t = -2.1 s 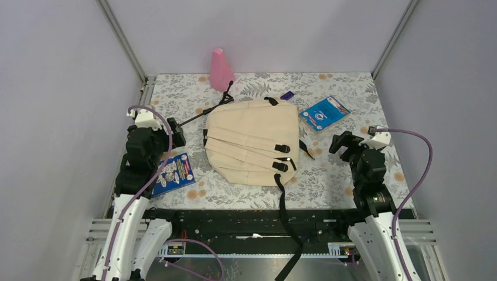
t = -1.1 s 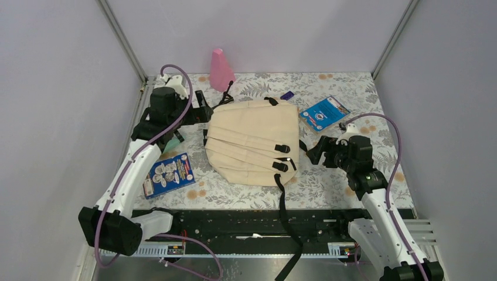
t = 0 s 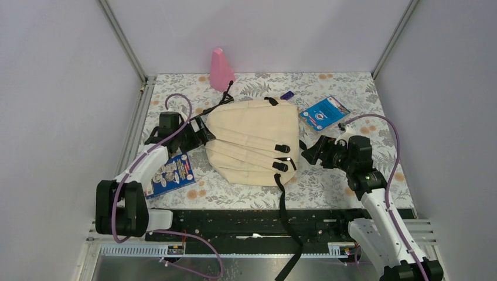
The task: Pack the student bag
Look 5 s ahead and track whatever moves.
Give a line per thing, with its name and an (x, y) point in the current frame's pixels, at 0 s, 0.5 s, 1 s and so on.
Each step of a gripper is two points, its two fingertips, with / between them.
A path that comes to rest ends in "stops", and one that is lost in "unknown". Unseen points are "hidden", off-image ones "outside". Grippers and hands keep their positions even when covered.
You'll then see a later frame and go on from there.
cream backpack with black straps: (252, 141) (252, 141) (255, 141) (246, 121) (243, 122) (243, 122) (242, 121) (246, 124) (251, 130) (253, 134) (260, 143)
robot's left gripper: (198, 146)/(214, 137) (204, 142)/(219, 134) (222, 130)/(222, 130) (222, 105)/(223, 105) (222, 106)/(223, 105) (220, 105)/(221, 104) (219, 105)/(220, 104) (218, 105)/(219, 104) (203, 97)/(218, 98) (186, 102)/(207, 114) (200, 118)/(217, 132)
robot's right gripper: (302, 153)/(317, 155) (300, 154)/(314, 155) (300, 155)/(315, 155) (288, 149)/(304, 144) (238, 157)/(255, 140) (222, 166)/(236, 147) (232, 153)/(247, 137) (244, 142)/(247, 139) (264, 134)/(265, 133) (276, 144)/(277, 144) (284, 152)/(284, 152)

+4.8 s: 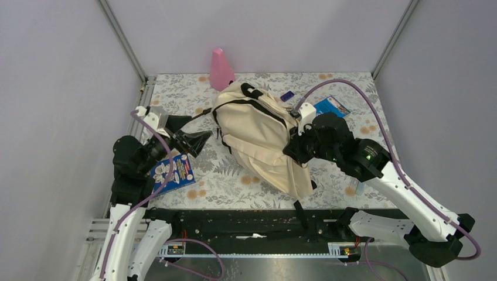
cream backpack with black straps: (261, 138) (258, 154) (257, 161) (253, 157) (247, 158) (245, 163) stops
robot's left gripper: (192, 116)/(211, 129) (201, 122)/(218, 132) (207, 125)/(213, 129) (211, 127)/(211, 128) (209, 128)/(209, 128) (192, 133)/(210, 128) (192, 160)/(208, 155) (199, 165)/(208, 158) (202, 163)/(209, 157) stops
robot's right gripper: (284, 150)/(285, 149) (278, 161)/(279, 161) (276, 171)/(277, 170) (276, 162)/(283, 159) (287, 151)/(308, 148) (293, 155)/(312, 152) (261, 172)/(275, 167) (222, 181)/(234, 175) (213, 178)/(224, 173) (215, 174)/(224, 171) (216, 174)/(221, 171)

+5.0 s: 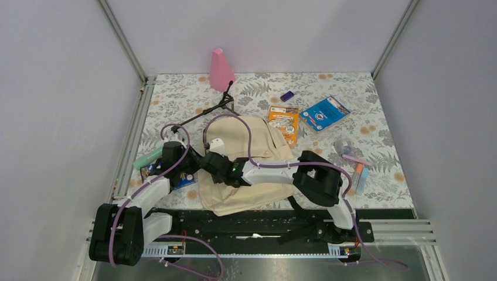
robot's right gripper: (215, 174)/(221, 172) (218, 173)/(218, 173) (224, 171)/(224, 171) (228, 168)/(228, 168) (234, 166)/(234, 166) (241, 163)/(241, 163) (249, 161)/(249, 161) (258, 158)/(258, 158) (269, 157)/(269, 157) (275, 160)/(275, 160) (282, 157)/(282, 157)

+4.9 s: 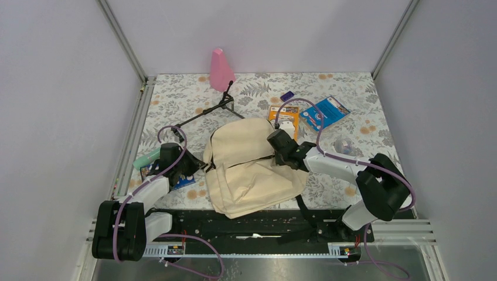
cream backpack with black straps: (252, 168) (252, 168) (252, 168) (252, 168) (251, 165) (250, 158) (249, 157) (248, 157) (249, 158) (252, 162) (253, 164)
robot's left gripper: (203, 163)/(204, 163) (196, 158)/(208, 150) (221, 140)/(238, 142) (238, 150)/(255, 159) (237, 151)/(254, 161) (229, 147)/(242, 152) (233, 150)/(246, 153) (232, 144)/(240, 146) (240, 150)/(240, 150) (244, 150)/(245, 150) (247, 157)/(247, 157)
robot's right gripper: (282, 157)/(282, 157) (277, 159)/(293, 156) (285, 168)/(301, 168) (295, 188)/(308, 192) (298, 177)/(298, 177) (303, 158)/(303, 158) (301, 159)/(301, 159) (299, 160)/(299, 160) (299, 156)/(299, 156) (295, 131)/(304, 131) (282, 136)/(300, 138)

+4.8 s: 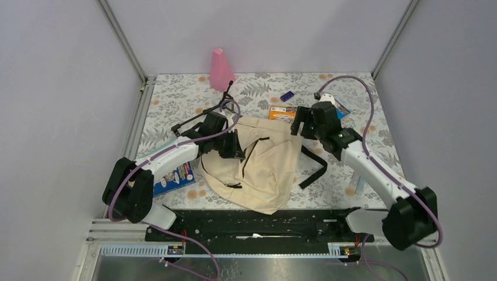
robot's right gripper: (291, 127)/(310, 130) (267, 149)/(284, 151) (254, 148)/(272, 148) (257, 148)/(274, 146) (274, 146)/(275, 146) (274, 147)/(275, 147) (267, 146)/(281, 144) (304, 131)/(327, 135) (337, 143)/(359, 148) (332, 139)/(353, 140) (329, 141)/(349, 142)

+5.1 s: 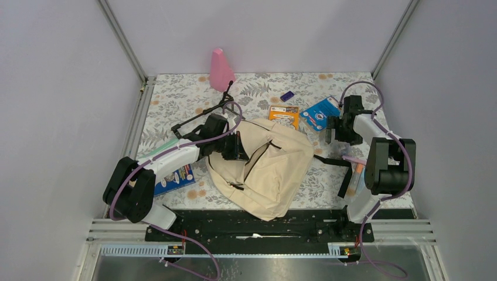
small clear tub of paper clips: (342, 147) (338, 148) (338, 142) (284, 139) (254, 145) (248, 152) (249, 158) hidden hidden hidden hidden
robot's right gripper: (329, 143)/(349, 144) (331, 147)/(347, 148) (331, 141)/(345, 143) (282, 142)/(295, 140) (247, 146)/(259, 141) (245, 152)/(256, 145) (250, 161)/(261, 153) (248, 171)/(262, 156) (257, 156)/(277, 146) (313, 154)/(336, 158) (340, 155)/(353, 167)

